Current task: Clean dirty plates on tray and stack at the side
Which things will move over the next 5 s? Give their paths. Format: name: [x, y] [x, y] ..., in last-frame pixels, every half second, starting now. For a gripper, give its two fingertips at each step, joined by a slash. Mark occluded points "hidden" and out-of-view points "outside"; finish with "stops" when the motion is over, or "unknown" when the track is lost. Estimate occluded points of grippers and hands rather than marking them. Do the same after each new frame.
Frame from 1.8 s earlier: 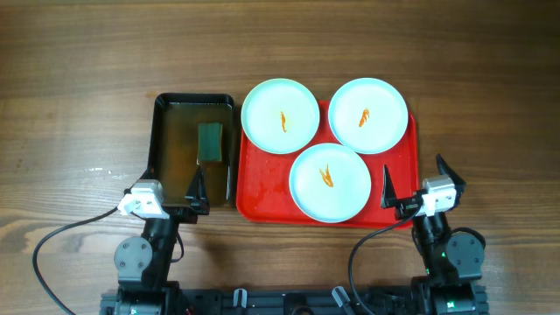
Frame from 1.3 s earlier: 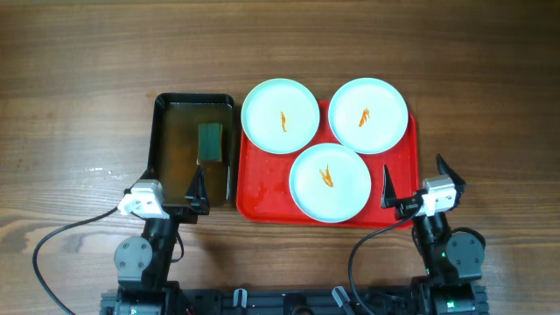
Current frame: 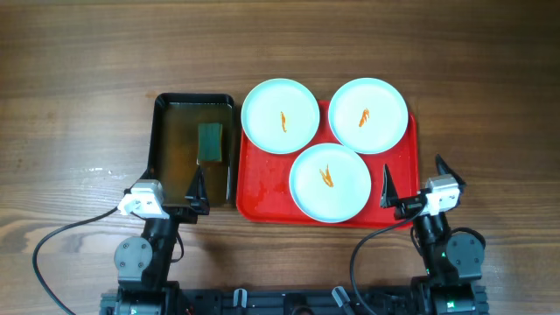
green and yellow sponge: [210, 143] [210, 143] [210, 143] [210, 143] [210, 143] [211, 146] [213, 149] [210, 154] [211, 156] [212, 157] [224, 154]
robot's left gripper: [154, 167]/[198, 168] [152, 163]/[197, 161] [162, 152]/[206, 145] [181, 122]/[213, 119] [200, 138]/[225, 138] [201, 144]/[224, 144] [214, 148]/[214, 148] [209, 155]/[209, 155] [211, 161]/[211, 161] [212, 157]/[213, 157] [207, 147]/[208, 147]
robot's right gripper: [387, 165]/[435, 157] [384, 167]/[429, 164] [367, 156]/[407, 157] [373, 153]/[413, 157] [373, 153]/[413, 157] [373, 153]/[413, 157] [374, 153]/[412, 157] [369, 175]/[387, 179] [360, 178]/[373, 181] [364, 181]/[371, 183] [367, 182]/[367, 182]

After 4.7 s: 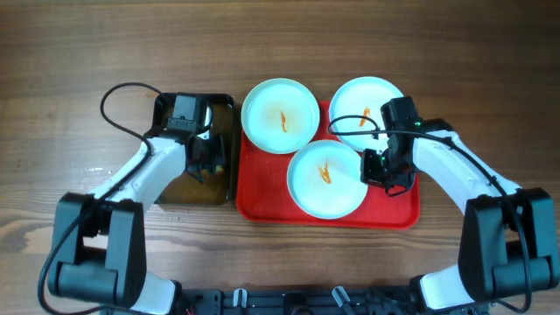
pale blue plate: [327, 179] [322, 177] [318, 176] [317, 176] [316, 176] [316, 177] [315, 177] [315, 177] [316, 177] [316, 177] [316, 172]
green and yellow sponge: [213, 157] [232, 153] [252, 149] [302, 159] [319, 165] [290, 163] [249, 158] [215, 154] [212, 151] [212, 156] [212, 159]
robot's left gripper: [212, 156]/[212, 156] [214, 150]/[214, 150] [239, 151]/[239, 151] [310, 154]/[310, 154] [322, 168]/[322, 168] [291, 162]/[291, 162] [217, 140]/[218, 140] [198, 155]/[226, 154] [213, 145]/[214, 145] [213, 161]/[213, 161] [195, 172]/[221, 171]
robot's right gripper: [368, 182]/[368, 182] [358, 182]/[361, 183] [356, 182]/[357, 182] [355, 182]/[355, 182] [355, 182]/[355, 182] [353, 182]/[354, 182] [353, 182]/[354, 182] [354, 183]/[354, 183] [354, 184]/[354, 184] [354, 185]/[355, 185] [366, 169]/[366, 169]

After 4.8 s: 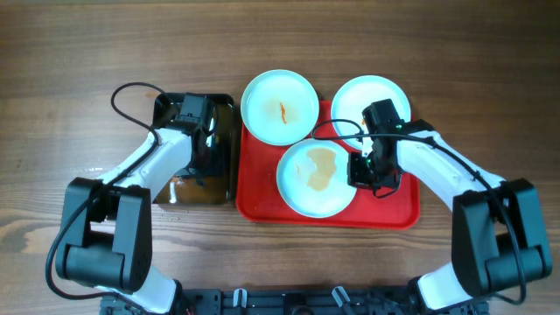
pale blue plate: [317, 178] [315, 164] [314, 150] [353, 133] [418, 127] [466, 146] [465, 171] stops
pale green plate: [280, 108] [280, 108] [280, 108] [280, 108] [280, 108] [281, 109] [283, 116] [283, 116] [285, 132] [290, 158] [292, 162]
robot's left gripper: [198, 171]/[219, 171] [195, 172]/[221, 171] [195, 172]/[221, 171] [195, 172]/[221, 171] [195, 171]/[221, 171] [195, 171]/[220, 171] [195, 171]/[221, 171] [195, 171]/[221, 171] [195, 171]/[221, 171] [194, 171]/[222, 170] [198, 151]/[225, 150]
robot's right gripper: [355, 184]/[355, 184] [372, 160]/[372, 160] [336, 132]/[337, 132] [368, 129]/[369, 129] [473, 150]/[473, 150] [491, 166]/[497, 178] [432, 138]/[449, 152] [316, 134]/[338, 136] [316, 148]/[316, 148] [330, 169]/[335, 170] [329, 167]/[331, 167]

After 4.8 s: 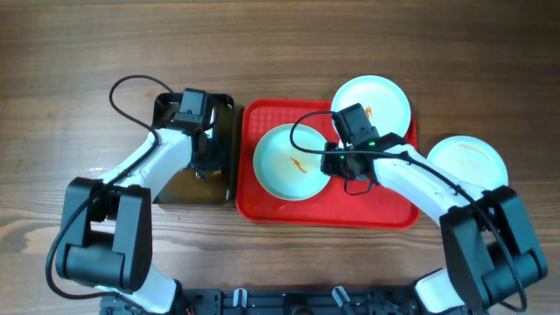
green and yellow sponge: [210, 156] [210, 155] [211, 154] [212, 141] [214, 118] [213, 119] [226, 140] [241, 124] [297, 140] [284, 154] [225, 150]
robot's left gripper: [196, 158]/[225, 157] [210, 147]/[214, 147] [206, 156]/[218, 155] [213, 152]/[213, 152] [213, 134]/[213, 134] [210, 102]/[210, 102] [227, 146]/[228, 146] [235, 124]/[235, 124] [305, 147]/[305, 147] [284, 151]/[284, 151] [212, 136]/[212, 136]

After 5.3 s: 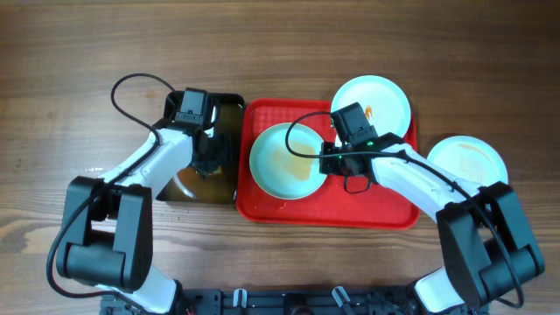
pale green plate: [289, 161] [289, 161] [289, 162] [289, 163] [303, 156] [335, 144] [344, 125] [419, 139] [465, 158] [468, 173] [468, 173]
robot's left gripper: [197, 157]/[224, 156] [211, 148]/[214, 148] [206, 166]/[214, 166] [195, 164]/[221, 163] stops
robot's right gripper: [328, 162]/[329, 162] [328, 162]/[329, 162] [329, 163]/[329, 163] [326, 164]/[333, 165] [334, 154]/[334, 154] [367, 126]/[367, 126] [362, 107]/[363, 107] [442, 137]/[442, 137] [496, 191]/[498, 193] [412, 125]/[435, 137] [391, 138]/[392, 139]

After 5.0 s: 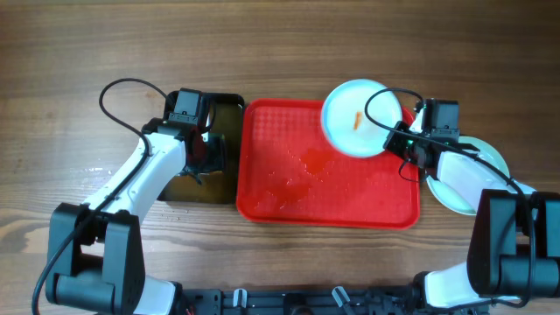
pale blue plate: [361, 118] [310, 162] stops
green and yellow sponge: [212, 155] [213, 155] [213, 152] [211, 143] [209, 106] [207, 70] [261, 124] [286, 148] [292, 152] [264, 155] [227, 157]
robot's left gripper: [195, 165]/[221, 162] [195, 161]/[223, 158] [210, 154]/[217, 153] [212, 139]/[212, 139] [208, 90]/[208, 90] [205, 69]/[205, 69] [242, 139]/[242, 139] [322, 158]/[322, 158] [300, 156]/[300, 156] [235, 141]/[235, 141] [208, 155]/[232, 154]
robot's right gripper: [391, 138]/[392, 139] [349, 166]/[349, 166] stops

